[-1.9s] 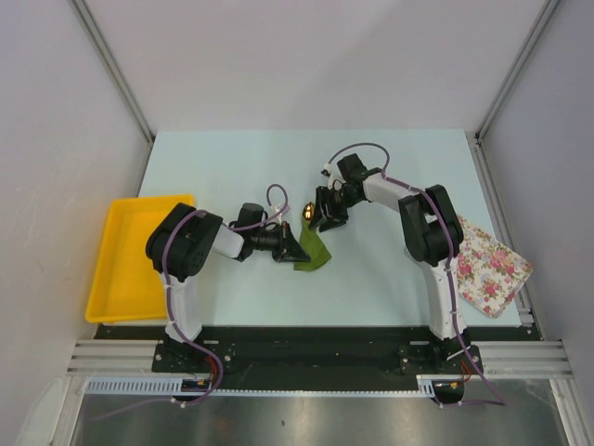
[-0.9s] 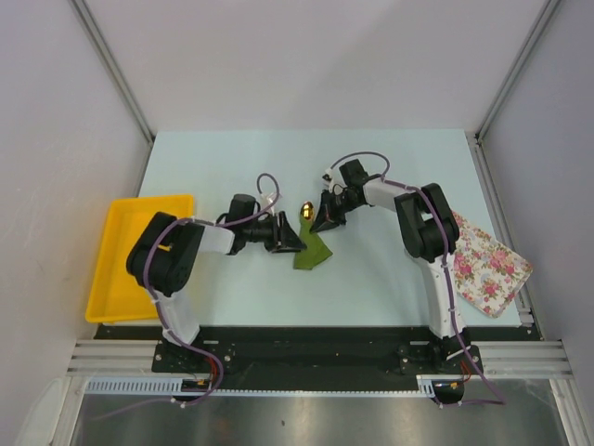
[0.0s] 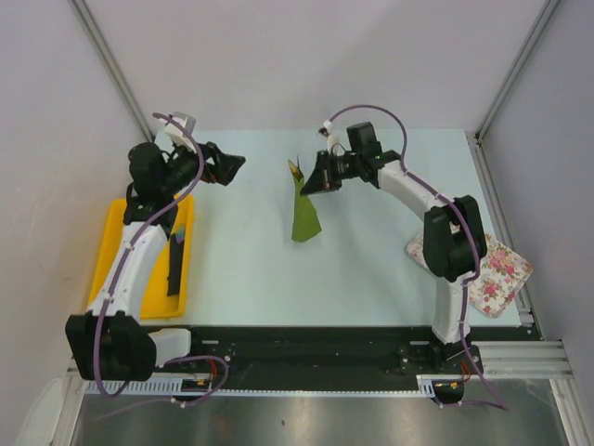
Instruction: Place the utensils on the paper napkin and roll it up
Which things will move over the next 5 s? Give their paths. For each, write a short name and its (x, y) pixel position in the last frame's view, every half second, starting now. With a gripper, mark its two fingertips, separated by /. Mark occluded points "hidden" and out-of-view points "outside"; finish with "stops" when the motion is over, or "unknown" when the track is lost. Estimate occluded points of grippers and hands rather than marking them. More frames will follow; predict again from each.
green napkin roll with utensils: (303, 206) (299, 191) (295, 229) (289, 244) (291, 249) (290, 248) (289, 246) (289, 241) (289, 239) (283, 214) (281, 200)
robot's left gripper: (219, 148)/(244, 158) (237, 170)/(251, 194) (273, 211)/(277, 235) (289, 228)/(289, 247) (291, 239)/(291, 239) (290, 235)/(290, 236) (290, 234)/(290, 235) (297, 234)/(297, 235) (301, 232)/(301, 232) (285, 199)/(285, 199) (283, 188)/(283, 188)
robot's right gripper: (301, 193)/(301, 193) (297, 179)/(297, 179) (290, 216)/(290, 216) (281, 234)/(281, 234) (285, 234)/(285, 234) (308, 253)/(312, 224) (321, 256)/(321, 256) (309, 239)/(309, 239) (288, 246)/(288, 246) (322, 201)/(331, 191) (301, 198)/(313, 186)

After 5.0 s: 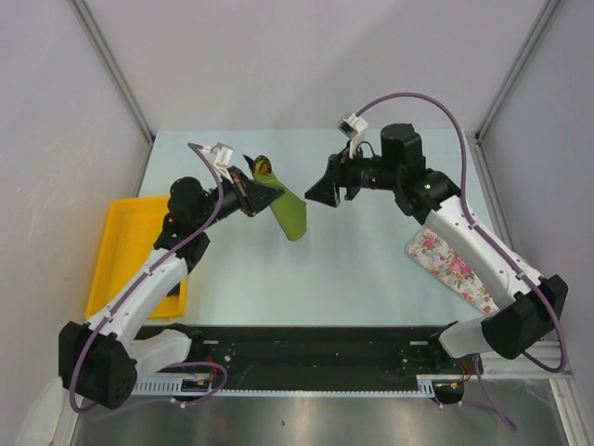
green napkin roll with utensils: (281, 200) (282, 200) (283, 202) (282, 196) (279, 185) (276, 175) (269, 175) (260, 179) (252, 182) (206, 207) (163, 236)
robot's left gripper: (282, 188)/(283, 188) (288, 188)/(288, 188) (290, 191)/(290, 191) (290, 188)/(290, 189) (280, 176)/(286, 184) (271, 176)/(278, 181) (277, 182)/(278, 183) (274, 182)/(274, 182) (260, 192)/(260, 192) (211, 214)/(211, 214) (161, 246)/(161, 246)
robot's right gripper: (305, 194)/(318, 183) (285, 221)/(295, 206) (285, 229)/(288, 221) (284, 226)/(285, 220) (283, 218)/(283, 218) (276, 201)/(276, 201) (267, 198)/(267, 198) (266, 199)/(266, 197) (285, 193)/(293, 185) (289, 204)/(301, 193) (292, 213)/(306, 202)

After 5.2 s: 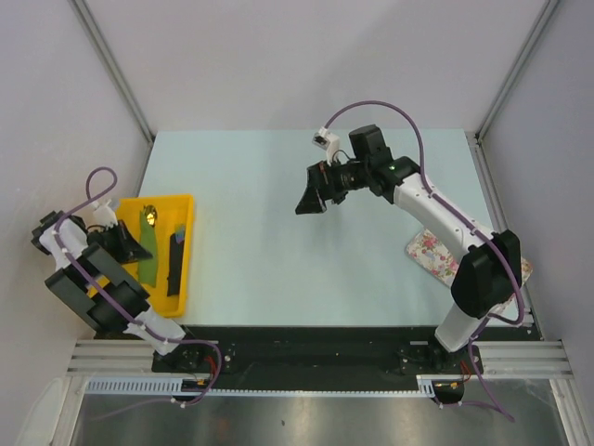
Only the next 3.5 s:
green napkin roll with utensils: (148, 247) (153, 258) (157, 263) stops
robot's left gripper: (151, 256)/(151, 256) (154, 266)/(154, 266) (158, 272)/(158, 272) (162, 277)/(165, 275) (150, 278)/(161, 274) (137, 253)/(163, 251) (185, 170)/(216, 181) unknown
robot's right gripper: (297, 210)/(312, 200) (313, 202)/(330, 194) (313, 204)/(331, 196) (314, 205)/(332, 198) (315, 205)/(332, 198) (314, 203)/(331, 196) (343, 180)/(364, 171) unknown

